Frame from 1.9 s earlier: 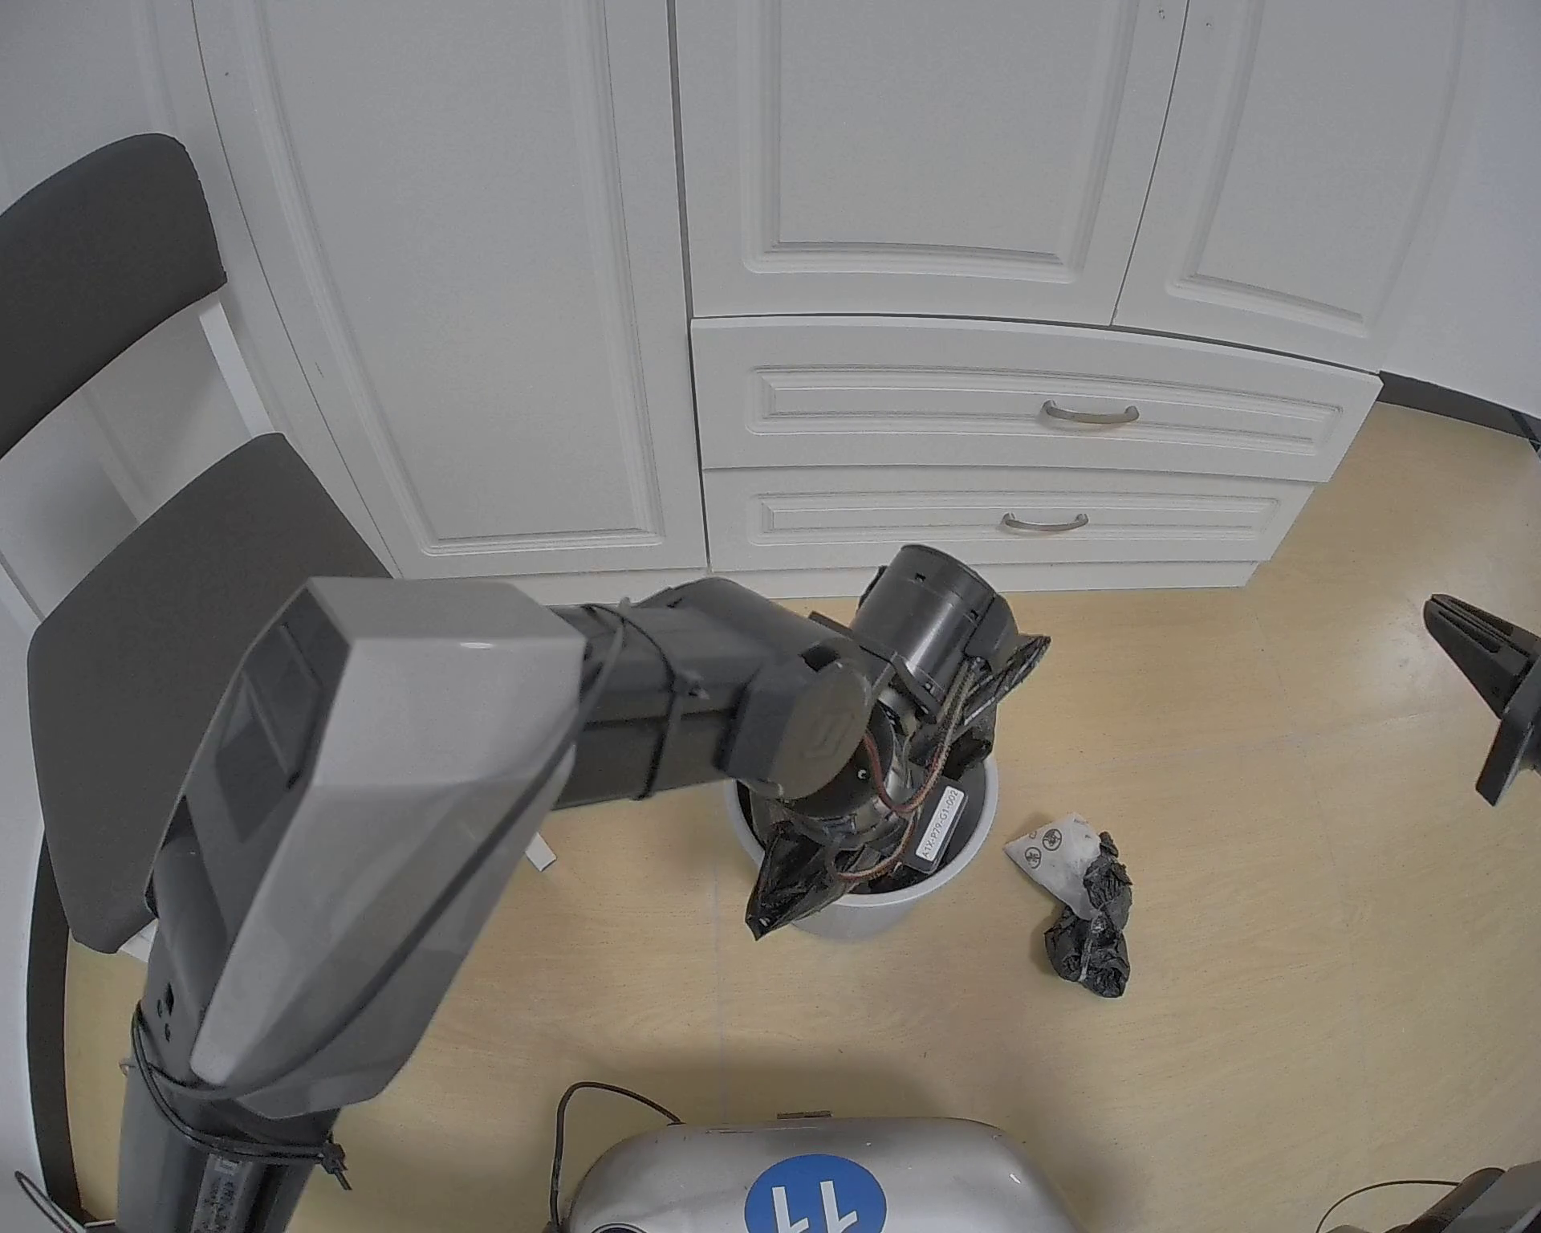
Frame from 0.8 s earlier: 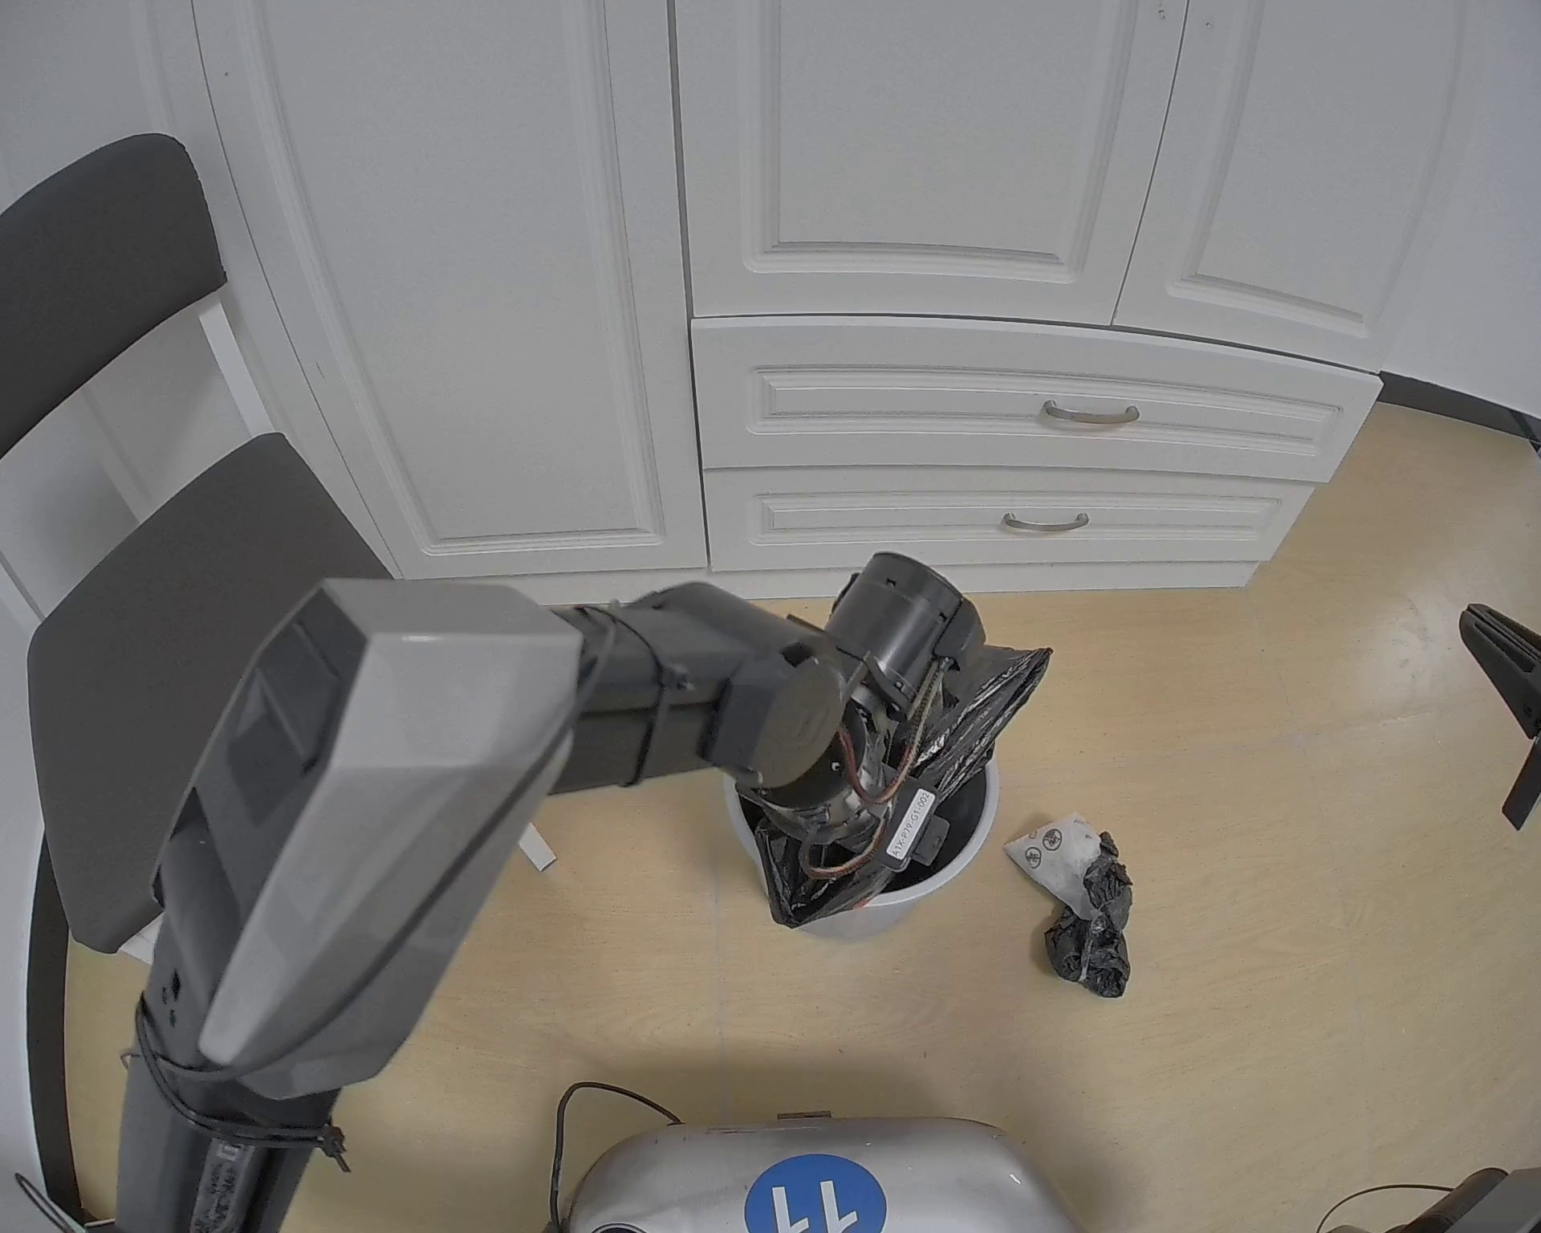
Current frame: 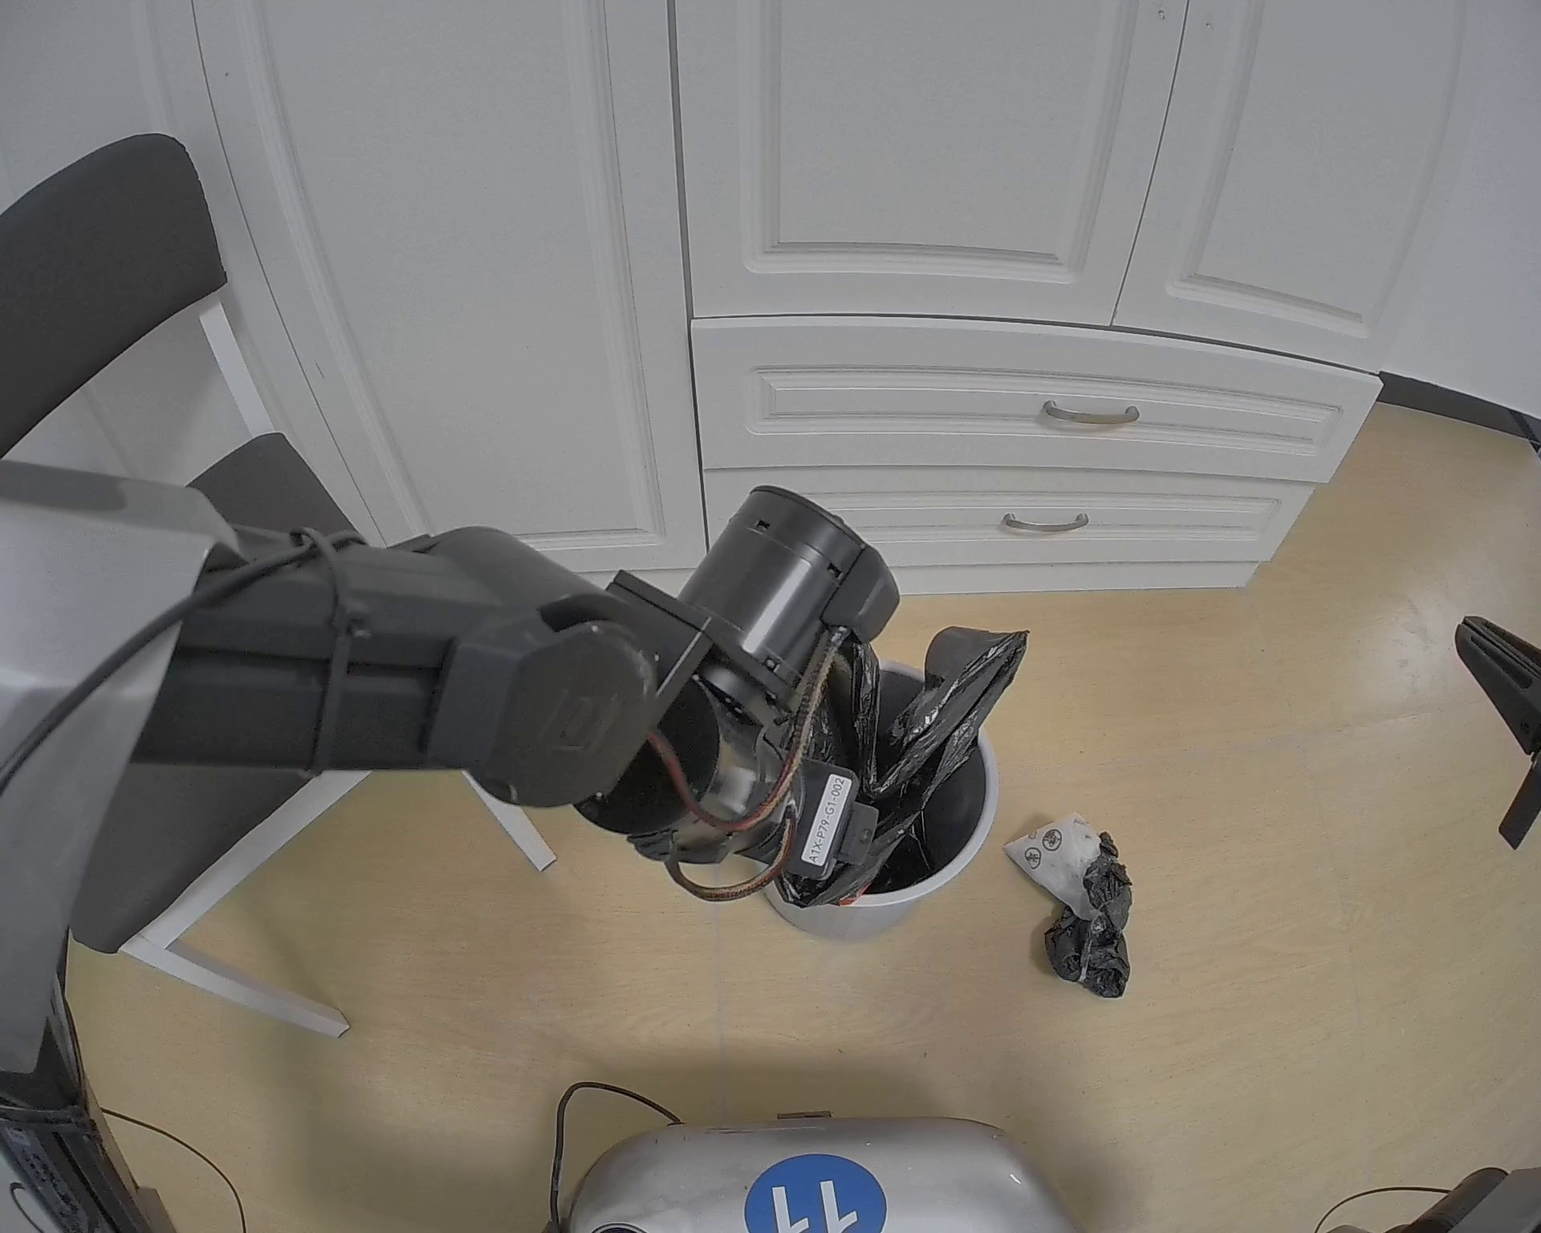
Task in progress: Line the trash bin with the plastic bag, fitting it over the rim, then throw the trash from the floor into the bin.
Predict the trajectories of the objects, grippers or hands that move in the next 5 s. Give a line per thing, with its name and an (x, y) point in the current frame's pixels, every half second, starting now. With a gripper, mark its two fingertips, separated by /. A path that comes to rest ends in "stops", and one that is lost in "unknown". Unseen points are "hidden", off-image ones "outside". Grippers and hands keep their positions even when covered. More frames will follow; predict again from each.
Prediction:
robot's left gripper: (695, 785)/(850, 834) (668, 812)/(831, 857) (665, 845)/(825, 888) (658, 817)/(816, 838) (672, 829)/(829, 850) (684, 831)/(838, 850) (696, 818)/(841, 833) (693, 755)/(825, 755) (703, 809)/(831, 815) stops
robot's right gripper: (1462, 635)/(1466, 630) (1428, 655)/(1433, 648) (1378, 641)/(1382, 636) (1303, 703)/(1307, 699) (1193, 712)/(1199, 708) (1098, 721)/(1105, 719) (1077, 733)/(1083, 732) (1068, 733)/(1074, 732) (990, 688)/(996, 689) (922, 677)/(1029, 703) (967, 687)/(986, 693)

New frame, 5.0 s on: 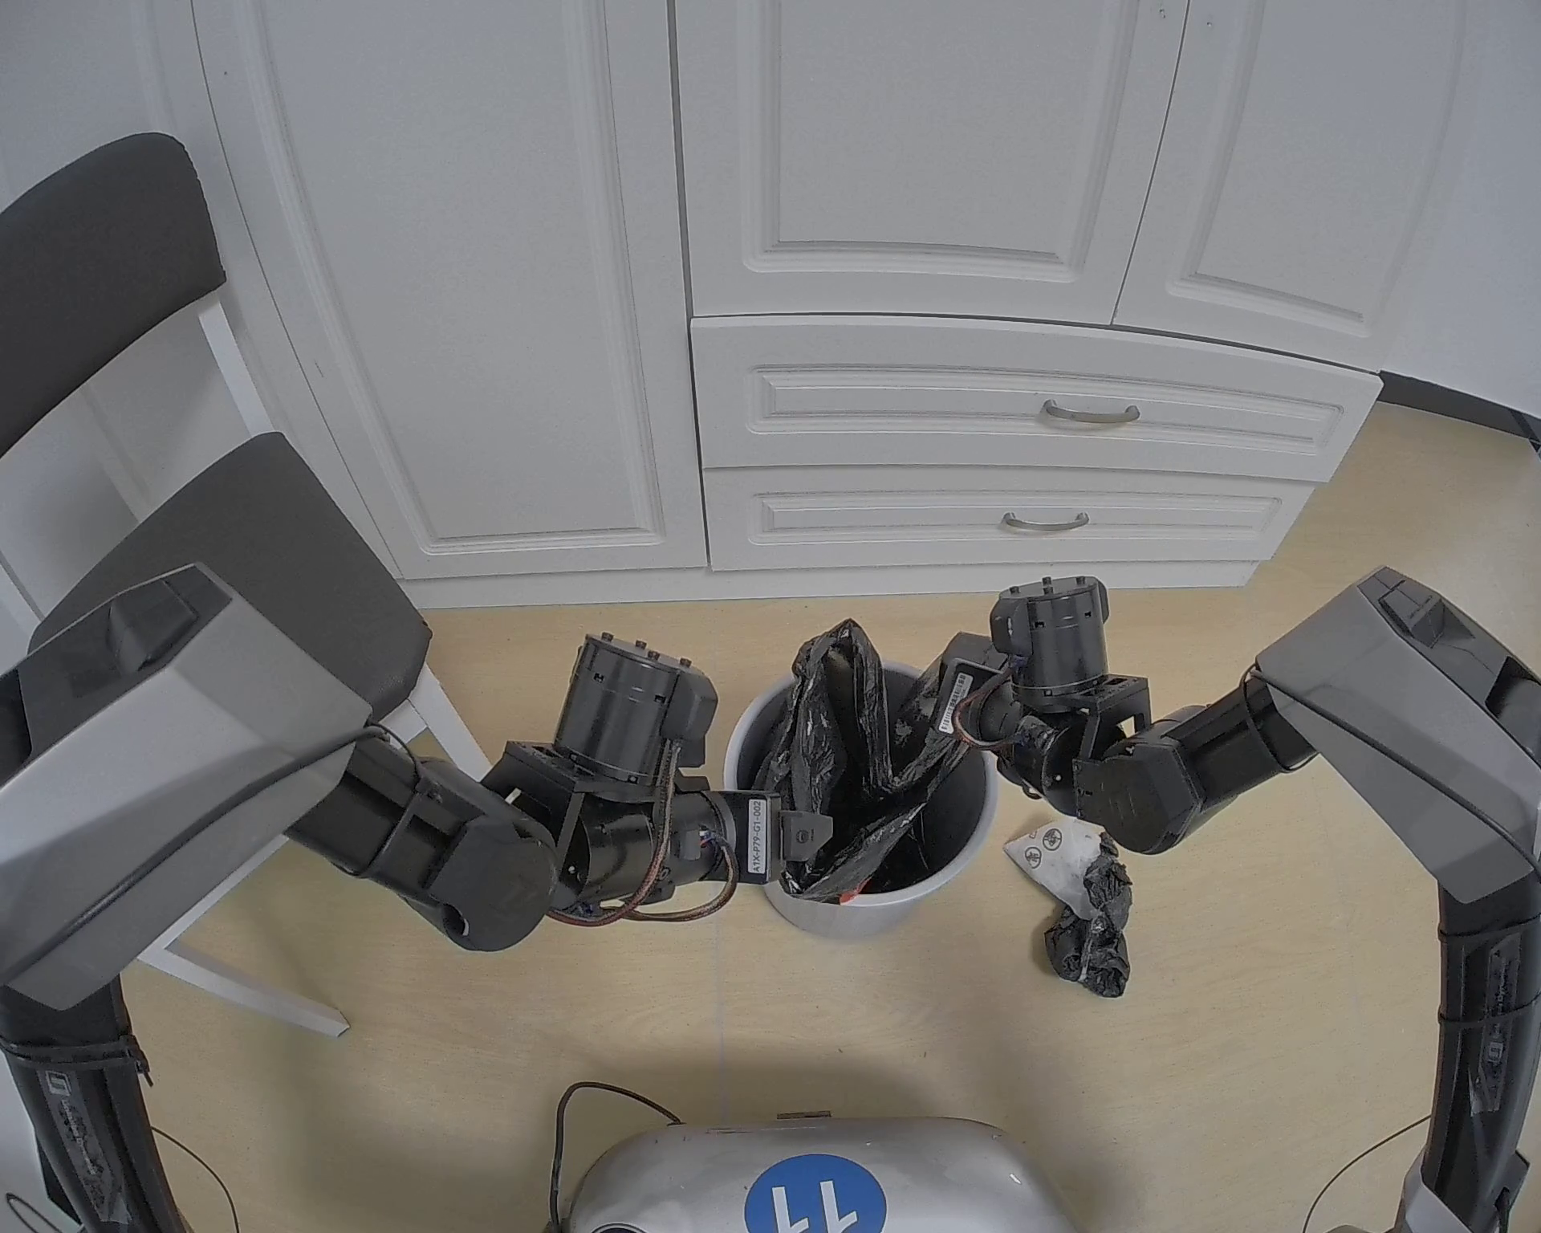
black plastic bag: (872, 761) (872, 788) (873, 783) (875, 779) (876, 775) (873, 779) (864, 780) (857, 779) stops
robot's left gripper: (698, 818)/(823, 824) (692, 817)/(817, 821) (685, 822)/(808, 827) (700, 821)/(819, 825) (724, 833)/(811, 836) (762, 843)/(769, 843) (760, 846)/(766, 846) (758, 849)/(765, 849) (751, 855)/(757, 855) (740, 872)/(747, 872) (742, 870)/(748, 870)
robot's right gripper: (967, 687)/(986, 693) (983, 801)/(989, 800) (952, 858)/(1013, 843) (947, 817)/(1076, 784) (919, 819)/(1049, 781) (888, 816)/(997, 732) (880, 817)/(952, 711) (894, 792)/(916, 760) (922, 688)/(927, 684) (969, 620)/(974, 619) (915, 691)/(1002, 633)

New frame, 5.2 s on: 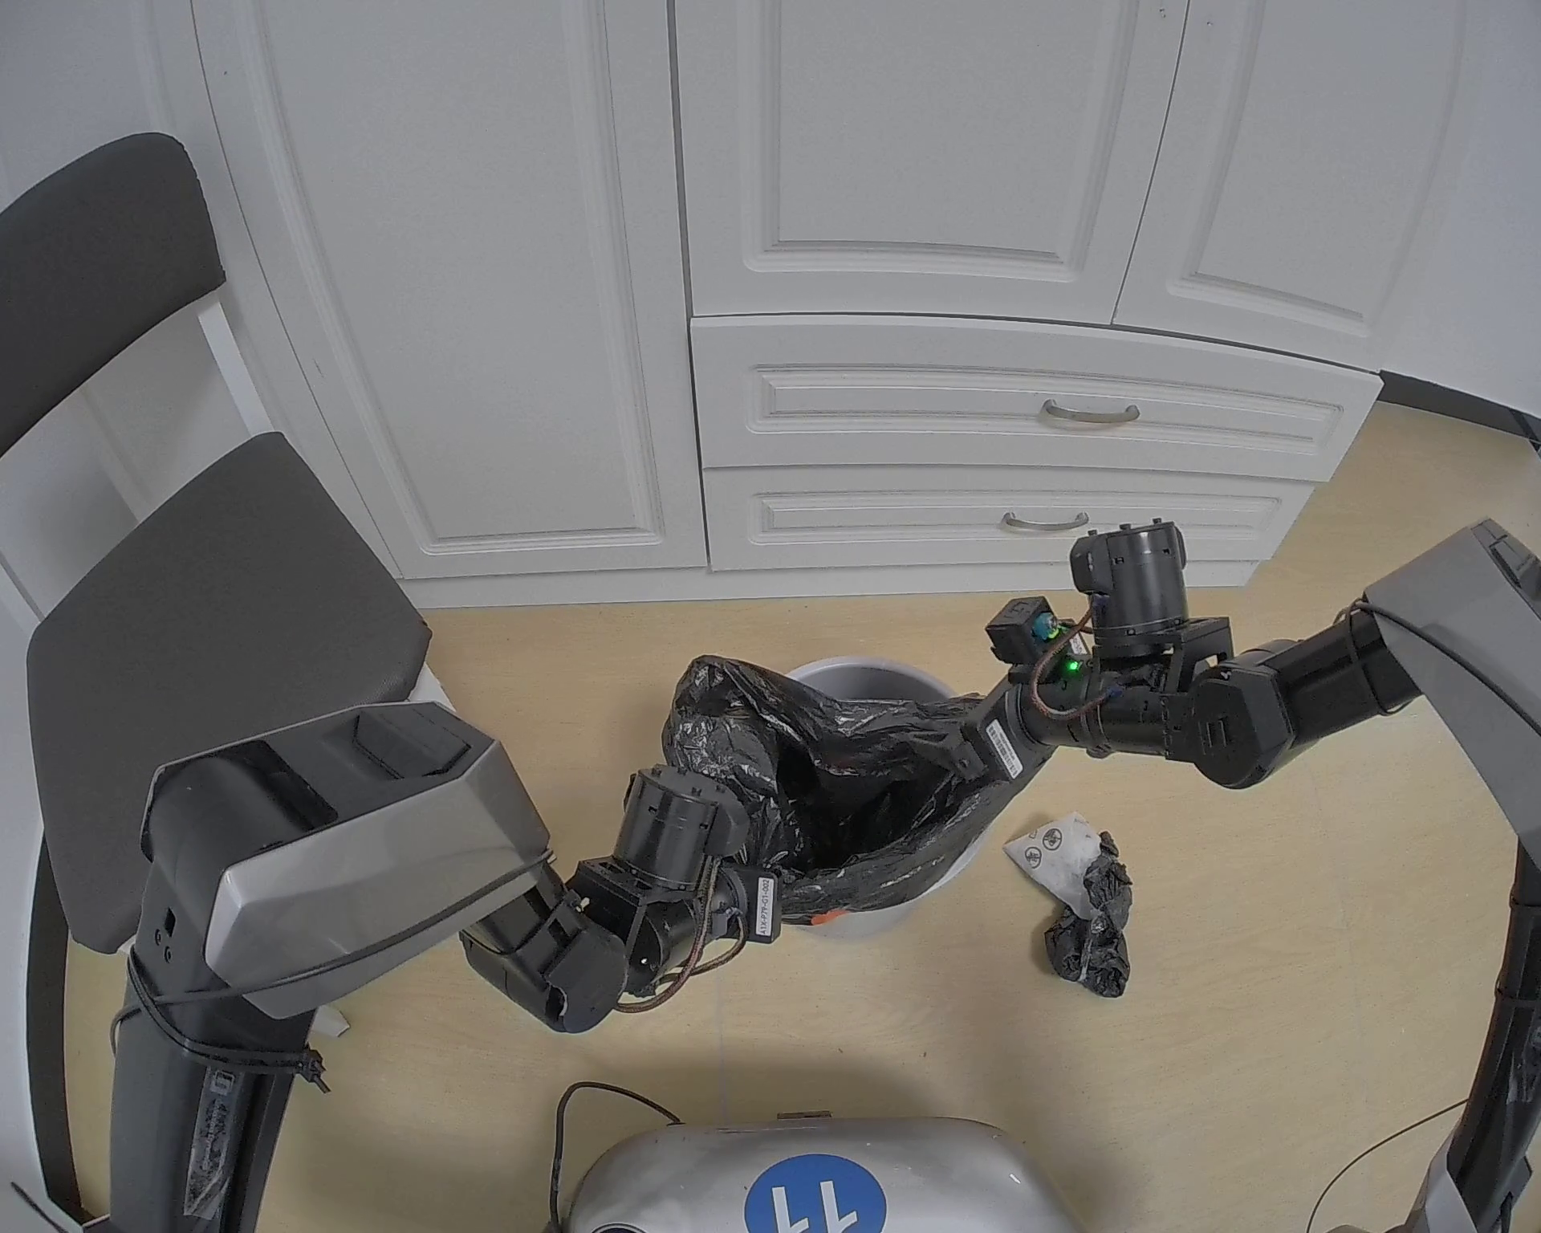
black plastic bag: (848, 785) (848, 784) (849, 774) (849, 749) (853, 748) (875, 758) (884, 756) (891, 763) (887, 764) stops
robot's left gripper: (742, 871)/(749, 872) (745, 875)/(752, 876) (748, 873)/(754, 873) (778, 867)/(784, 868) (790, 875)/(797, 876) (826, 863)/(832, 864) (852, 859)/(858, 860) (862, 875)/(868, 876) (804, 875)/(925, 895) (797, 885)/(919, 914) (760, 817)/(890, 853)
robot's right gripper: (917, 740)/(995, 656) (905, 741)/(980, 663) (936, 680)/(940, 677) (944, 616)/(949, 614) (891, 615)/(990, 591) (957, 702)/(1075, 683) (971, 797)/(1088, 790) (930, 792)/(1041, 811) (922, 805)/(1032, 823) (965, 818)/(975, 820) (990, 853)/(995, 853)

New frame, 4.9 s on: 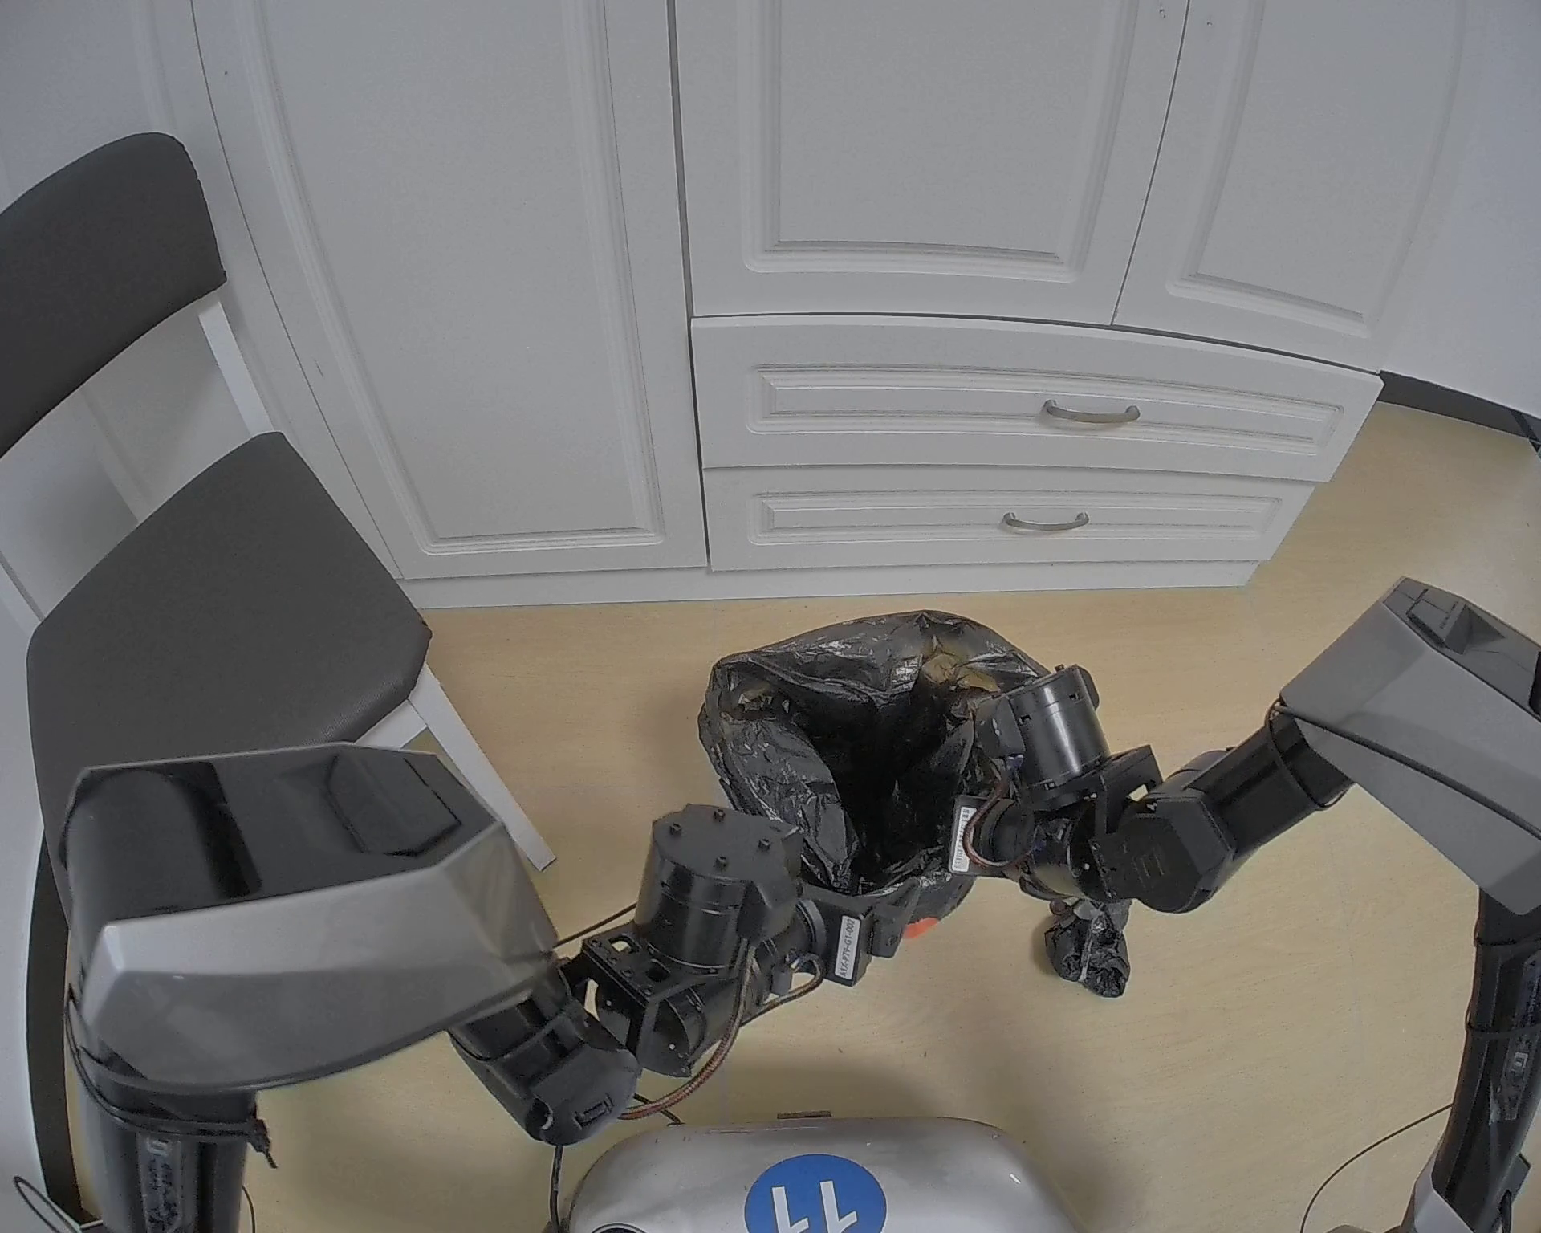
black plastic bag: (881, 766) (873, 793) (872, 821) (872, 816) (871, 815) (866, 810) (860, 805) (855, 799) (860, 781) stops
robot's left gripper: (780, 845)/(908, 881) (699, 757)/(829, 785) (700, 772)/(826, 799) (700, 780)/(823, 806) (669, 747)/(790, 766) (646, 729)/(762, 740) (652, 738)/(767, 749) (656, 745)/(770, 757) (652, 739)/(765, 749) (652, 735)/(766, 744) (635, 717)/(743, 712)
robot's right gripper: (981, 836)/(987, 837) (967, 920)/(973, 919) (974, 947)/(983, 944) (942, 931)/(1054, 906) (983, 773)/(1094, 748) (955, 749)/(1059, 735) (903, 747)/(1011, 738) (893, 719)/(997, 720) (936, 642)/(1033, 664) (912, 679)/(1014, 694) (946, 672)/(1045, 688)

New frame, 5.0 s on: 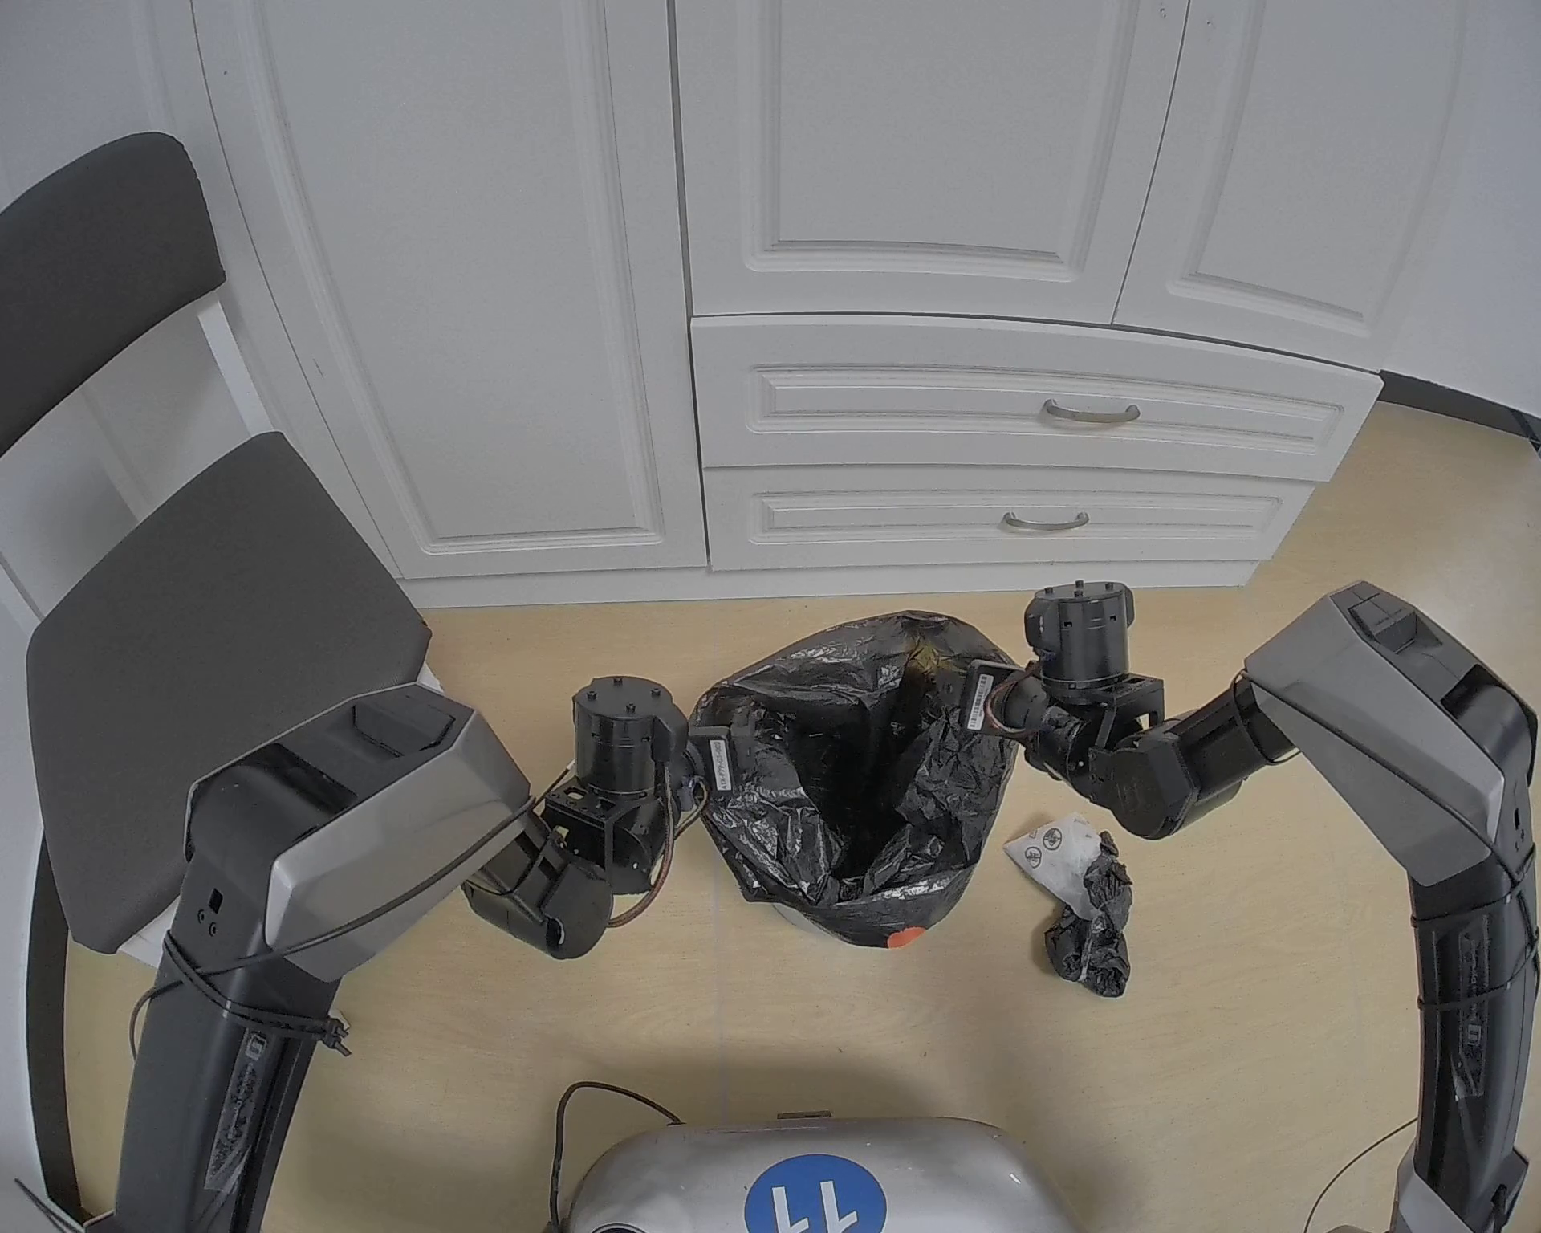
robot's left gripper: (635, 717)/(743, 712) (613, 689)/(712, 666) (612, 711)/(711, 691) (605, 726)/(712, 718) (625, 759)/(738, 774) (629, 793)/(740, 814) (663, 862)/(776, 901) (684, 874)/(797, 919) (637, 810)/(752, 843) (626, 757)/(740, 771) (597, 773)/(707, 786)
robot's right gripper: (946, 672)/(1045, 688) (960, 647)/(1051, 673) (968, 663)/(1055, 689) (959, 664)/(1054, 687) (926, 767)/(1032, 751) (1014, 869)/(1110, 808) (996, 800)/(1102, 759) (986, 802)/(1089, 768) (1038, 852)/(1131, 807) (1009, 891)/(1100, 851) (999, 914)/(1090, 867)

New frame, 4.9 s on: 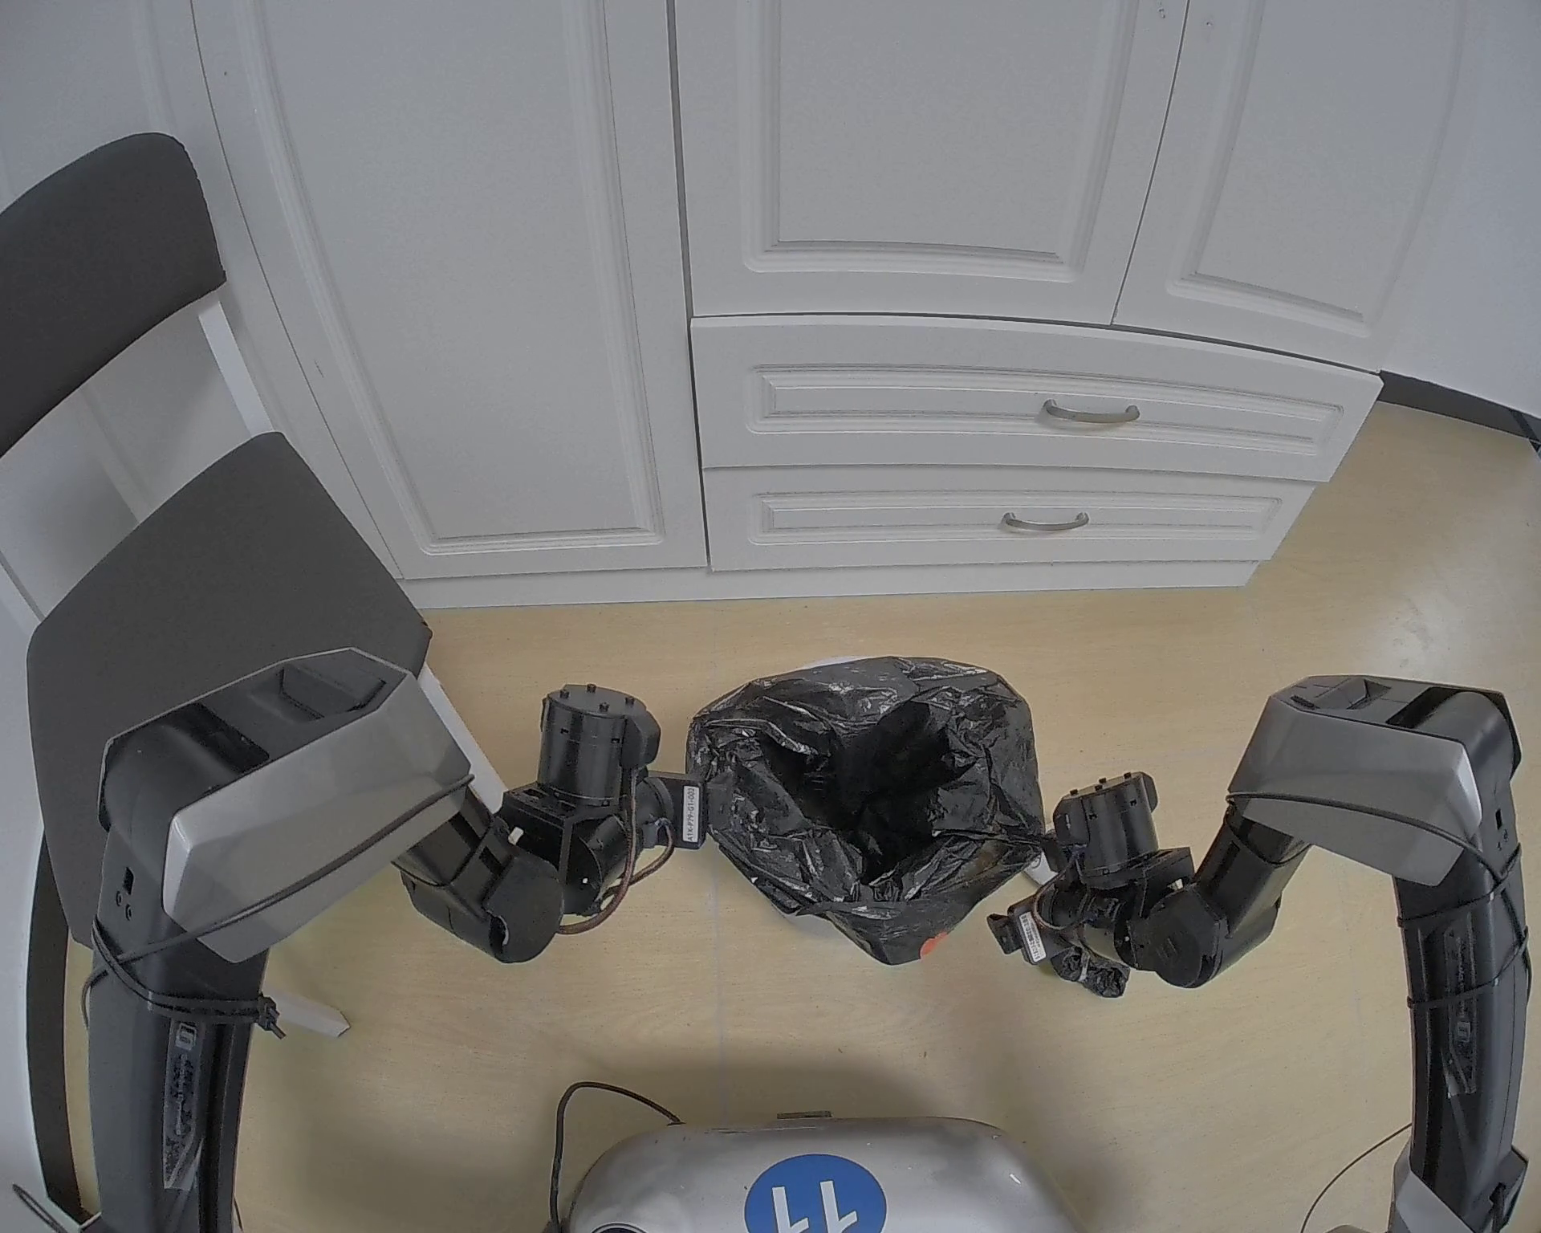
robot's left gripper: (611, 765)/(722, 777) (582, 782)/(692, 796) (581, 744)/(699, 756) (581, 727)/(700, 739) (586, 718)/(706, 728) (616, 724)/(731, 724) (622, 726)/(727, 711) (596, 708)/(694, 683) (610, 707)/(708, 680) (620, 701)/(721, 675) (603, 703)/(699, 674)
robot's right gripper: (998, 918)/(1089, 872) (1038, 830)/(1133, 789) (1125, 742)/(1216, 720) (1115, 744)/(1208, 719) (1081, 726)/(1175, 710) (974, 722)/(1072, 716) (907, 677)/(995, 703) (926, 661)/(1009, 691) (929, 692)/(1015, 717) (972, 658)/(1052, 689) (974, 698)/(1051, 727)

